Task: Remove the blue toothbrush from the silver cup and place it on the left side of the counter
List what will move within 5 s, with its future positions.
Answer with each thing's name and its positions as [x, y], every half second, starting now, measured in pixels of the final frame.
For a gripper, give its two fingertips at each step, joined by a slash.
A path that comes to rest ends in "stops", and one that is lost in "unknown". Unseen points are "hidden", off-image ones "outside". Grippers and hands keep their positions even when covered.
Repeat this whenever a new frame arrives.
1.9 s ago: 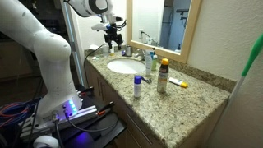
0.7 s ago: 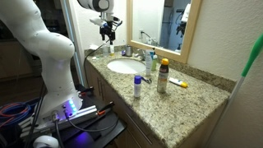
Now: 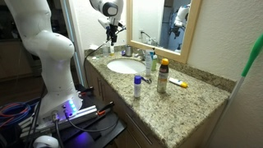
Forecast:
blue toothbrush: [127, 49] [127, 49] [127, 49] [127, 49] [127, 49] [127, 49] [127, 49] [127, 49] [127, 49] [125, 43] [122, 36]
gripper: [112, 45]/[108, 40] [114, 43]/[112, 37] [118, 40]/[118, 35] [120, 42]/[123, 38] [119, 43]/[123, 39] [123, 45]/[129, 42] [123, 45]/[128, 41] [122, 46]/[127, 43] [123, 45]/[125, 44] [124, 45]/[125, 44] [126, 36]/[127, 36]

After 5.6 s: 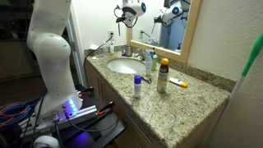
blue toothbrush: [119, 28] [114, 33] [110, 37] [105, 42] [104, 48] [105, 54] stops
gripper: [117, 23]/[117, 23] [112, 27]/[113, 27] [108, 32]/[109, 32] [107, 35]/[108, 36] [106, 43]/[106, 43] [106, 48]/[106, 48] stops

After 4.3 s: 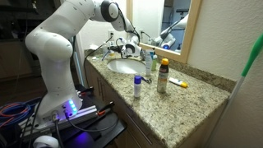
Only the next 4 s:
gripper: [108, 49]/[108, 49] [108, 49]/[108, 50] [107, 49]/[107, 49] [105, 49]/[105, 49] [107, 51]/[108, 52] [108, 53]/[112, 54] [112, 53]/[117, 53] [112, 49]/[117, 47] [111, 47]/[116, 45]

